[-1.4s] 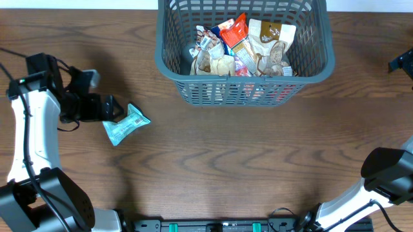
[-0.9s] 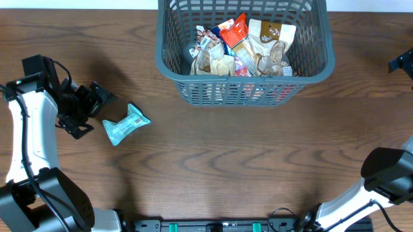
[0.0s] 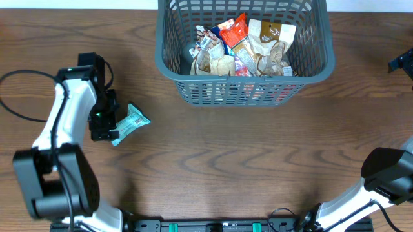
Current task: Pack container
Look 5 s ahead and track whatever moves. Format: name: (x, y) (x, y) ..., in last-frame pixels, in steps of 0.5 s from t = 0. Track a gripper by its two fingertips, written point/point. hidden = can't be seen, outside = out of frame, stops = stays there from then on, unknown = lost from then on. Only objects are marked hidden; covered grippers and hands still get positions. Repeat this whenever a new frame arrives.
teal snack packet: (126, 124) (125, 127) (124, 129) (123, 131) (123, 132) (122, 130) (118, 108) (126, 60) (180, 12) (218, 13) (217, 26)
robot's left gripper: (112, 139)/(111, 110) (131, 134)/(129, 106) (133, 140)/(130, 112) (128, 141)/(126, 113) (126, 143)/(124, 116) (125, 132)/(125, 130) (121, 127)/(121, 126) (75, 41)/(76, 39) outside (219, 8)/(221, 7) (218, 21)/(219, 20)

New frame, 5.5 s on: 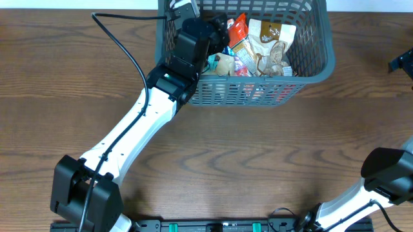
robot's left gripper: (196, 27)/(224, 16) (181, 16)/(218, 10) (81, 34)/(136, 27) (8, 103)/(71, 89) outside/(30, 142) outside/(39, 155) outside/(39, 155) outside/(40, 157) outside/(40, 157) outside/(36, 161) outside/(49, 119)
robot's right gripper: (396, 75)/outside (396, 75)/outside (396, 75)/outside (397, 72)/outside (384, 69)/(409, 99) (407, 76)/outside (375, 131)/outside (375, 125)/outside (368, 137)/(410, 166) stops

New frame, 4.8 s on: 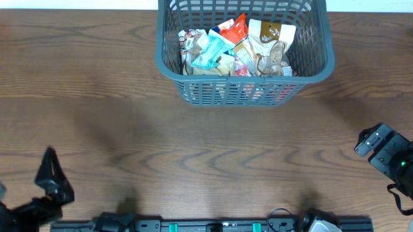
robot's left gripper: outside/(42, 148) (31, 122)/(79, 111) (68, 136)/(89, 119) (77, 143)/(96, 125) (83, 143)/(112, 129) (83, 141)/(116, 131) stops
robot's right gripper: (368, 137)/(410, 166) (368, 137)/(410, 166) (368, 137)/(410, 166) (368, 137)/(410, 166) (368, 137)/(410, 166) (368, 137)/(410, 166) (368, 137)/(410, 166) (368, 137)/(410, 166) (385, 96)/outside (324, 96)/(362, 105) (307, 115)/(342, 121)

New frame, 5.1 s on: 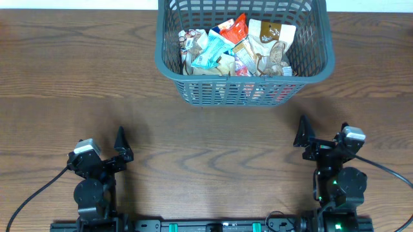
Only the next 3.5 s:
robot's right gripper: (306, 118)/(340, 124) (294, 127)/(328, 130) (288, 133)/(323, 130) stops

